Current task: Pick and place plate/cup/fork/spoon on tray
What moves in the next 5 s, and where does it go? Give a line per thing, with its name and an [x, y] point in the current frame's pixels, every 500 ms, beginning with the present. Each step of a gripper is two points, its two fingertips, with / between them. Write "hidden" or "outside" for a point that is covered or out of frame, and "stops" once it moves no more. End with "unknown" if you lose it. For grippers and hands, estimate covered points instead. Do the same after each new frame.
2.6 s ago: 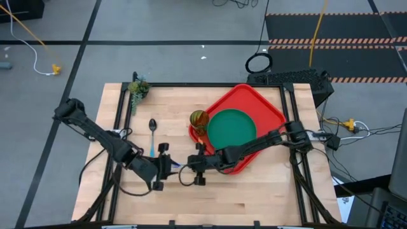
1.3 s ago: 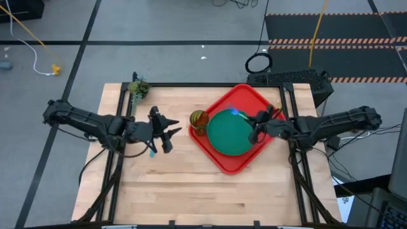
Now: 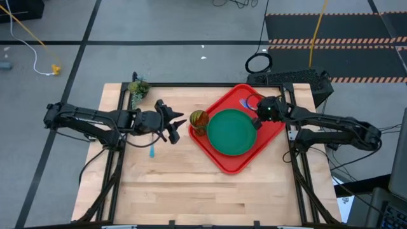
fork with blue handle: [253, 111] [253, 114] [254, 116] [254, 117] stops
robot's left gripper: [184, 114]/[186, 119] [185, 113]/[188, 118] [185, 113]/[188, 118] [186, 114]/[188, 119] [186, 114]/[188, 119] [186, 114]/[188, 119] [186, 114]/[188, 119] [186, 114]/[188, 119] [179, 116]/[182, 121] [150, 120]/[155, 123] [149, 131]/[154, 133]
robot's right gripper: [255, 110]/[255, 110] [255, 114]/[255, 114] [255, 116]/[255, 115] [255, 117]/[255, 116] [255, 117]/[256, 117] [255, 117]/[256, 117] [254, 118]/[256, 117] [254, 114]/[257, 112] [248, 114]/[251, 112] [244, 115]/[246, 112] [241, 118]/[243, 114]

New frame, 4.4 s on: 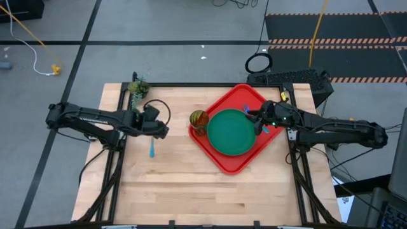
spoon with blue handle: [153, 137] [153, 137] [153, 137] [158, 138] stops
robot's left gripper: [155, 118]/[160, 121] [149, 128]/[154, 130] [145, 137]/[150, 139] [149, 138]/[154, 139] [150, 139]/[155, 141] [157, 135]/[162, 136] [159, 134]/[163, 135] [161, 128]/[161, 128] [160, 131]/[163, 132] stops
robot's right gripper: [246, 115]/[248, 112] [241, 118]/[243, 114] [241, 120]/[243, 116] [240, 118]/[242, 114] [240, 118]/[242, 114] [240, 118]/[242, 114] [240, 118]/[242, 114] [234, 120]/[236, 116] [230, 124]/[231, 120] stops

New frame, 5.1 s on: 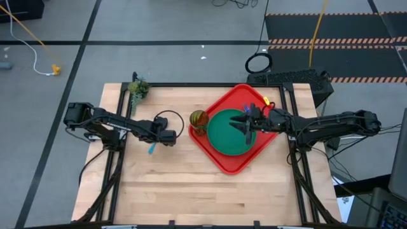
spoon with blue handle: [159, 136] [159, 136] [159, 136] [159, 136] [159, 136] [159, 136] [159, 136] [159, 136] [160, 136] [166, 122] [178, 118]
robot's left gripper: [159, 131]/[164, 133] [161, 131]/[165, 133] [176, 131]/[181, 132] [183, 128]/[187, 130] [167, 130]/[172, 132] [159, 130]/[164, 132] [159, 129]/[163, 132] [159, 132]/[163, 134] [163, 131]/[163, 131] [167, 119]/[167, 119] [184, 108]/[184, 108]
robot's right gripper: [230, 122]/[231, 118] [230, 120]/[231, 116] [230, 118]/[231, 113] [230, 118]/[231, 114] [230, 120]/[231, 116] [230, 119]/[231, 115] [230, 121]/[230, 116] [230, 122]/[230, 117] [230, 121]/[230, 117] [224, 123]/[225, 119] [199, 138]/[200, 133]

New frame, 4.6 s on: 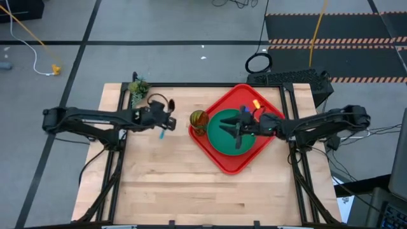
spoon with blue handle: [167, 119] [181, 118] [191, 122] [194, 127] [201, 131] [210, 139] [214, 151] [214, 155] [214, 159] [214, 160] [216, 152]
robot's left gripper: [169, 114]/[170, 115] [185, 108]/[185, 109] [194, 120]/[194, 121] [199, 123]/[199, 124] [198, 126]/[198, 127] [199, 128]/[200, 136] [203, 143]/[201, 153] [214, 152]/[211, 161] [219, 160]/[214, 169] [217, 162]/[216, 162] [221, 148]/[221, 149]
robot's right gripper: [220, 125]/[221, 120] [196, 138]/[197, 133] [192, 138]/[194, 128] [191, 140]/[193, 131] [193, 135]/[193, 134] [212, 139]/[212, 139] [214, 162]/[214, 162] [213, 167]/[213, 167] [215, 169]/[215, 169] [215, 170]/[215, 170] [214, 156]/[213, 152]

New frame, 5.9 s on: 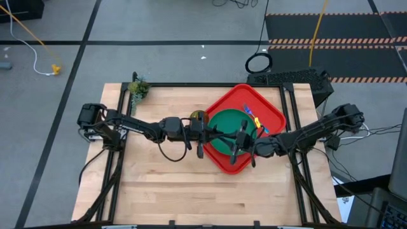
spoon with blue handle: [220, 138] [223, 135] [233, 127] [236, 118] [241, 115] [243, 114] [250, 112] [258, 110] [261, 109] stops
robot's left gripper: [223, 134]/[223, 135] [221, 133]/[221, 141] [201, 118]/[202, 127] [193, 118]/[195, 126] [183, 112]/[186, 120] [173, 109]/[176, 116] [173, 111]/[176, 118] stops
robot's right gripper: [219, 135]/[219, 133] [223, 133]/[223, 133] [232, 127]/[232, 126] [236, 121]/[236, 121] [243, 119]/[243, 119] [242, 116]/[243, 115] [251, 115]/[251, 115] [261, 110]/[261, 110] stops

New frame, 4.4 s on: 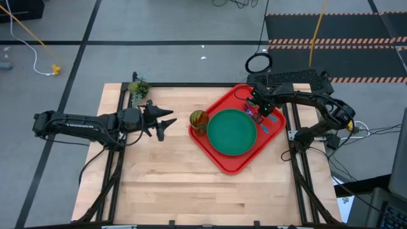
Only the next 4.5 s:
robot's left gripper: [174, 112]/[177, 119] [174, 113]/[177, 121] [174, 113]/[177, 121] [175, 113]/[177, 120] [177, 117]/[178, 124] [175, 123]/[176, 124] [171, 127]/[171, 128] stops
robot's right gripper: [263, 112]/[263, 112] [263, 112]/[264, 111] [262, 113]/[265, 110] [258, 109]/[262, 105] [248, 119]/[249, 116] [243, 127]/[243, 127] [244, 137]/[244, 137] [249, 146]/[249, 146] [255, 146]/[255, 146] [257, 140]/[257, 140]

